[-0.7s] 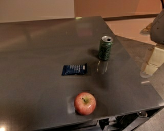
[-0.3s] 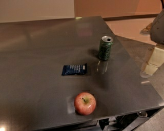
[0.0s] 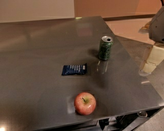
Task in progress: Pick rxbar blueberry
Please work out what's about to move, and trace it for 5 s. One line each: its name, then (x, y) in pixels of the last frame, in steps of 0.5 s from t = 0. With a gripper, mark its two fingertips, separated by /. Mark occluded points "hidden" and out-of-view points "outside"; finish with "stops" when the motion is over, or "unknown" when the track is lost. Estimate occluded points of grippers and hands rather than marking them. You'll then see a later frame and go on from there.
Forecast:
robot gripper: (142, 74)/(140, 31) (130, 69)/(127, 28) (117, 64)/(112, 27) (102, 65)/(97, 31) (94, 67)/(89, 36) (89, 71)/(85, 42) (84, 75)/(81, 47) (81, 79)/(78, 52) (79, 81)/(77, 55) (78, 80)/(76, 60) (77, 75)/(76, 67)

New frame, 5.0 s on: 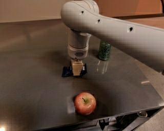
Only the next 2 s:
blue RXBAR snack bar: (75, 71) (76, 70) (76, 65) (75, 58) (74, 52)
robot gripper: (77, 75)/(76, 67) (78, 74)/(77, 66) (78, 69)/(77, 61) (78, 63)/(76, 54) (77, 56)/(76, 47)

